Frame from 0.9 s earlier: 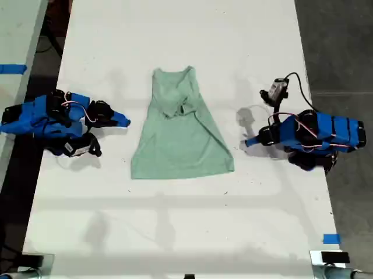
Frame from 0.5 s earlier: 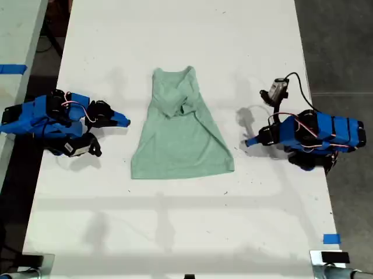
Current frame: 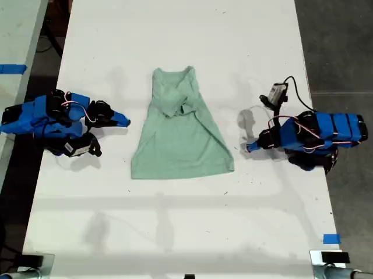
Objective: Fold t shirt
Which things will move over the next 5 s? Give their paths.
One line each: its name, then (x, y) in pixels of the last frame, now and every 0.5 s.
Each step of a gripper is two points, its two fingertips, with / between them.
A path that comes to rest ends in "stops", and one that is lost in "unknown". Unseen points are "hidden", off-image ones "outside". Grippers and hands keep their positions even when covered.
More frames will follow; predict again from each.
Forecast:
robot's right gripper: (249, 148)/(248, 148) (242, 146)/(227, 145) (238, 151)/(224, 150) (232, 151)/(224, 151) (231, 151)/(230, 151) (207, 150)/(206, 151) (193, 153)/(192, 153) (196, 153)/(175, 160) (225, 135)/(203, 137) (259, 144)/(248, 144) (251, 147)/(244, 147)

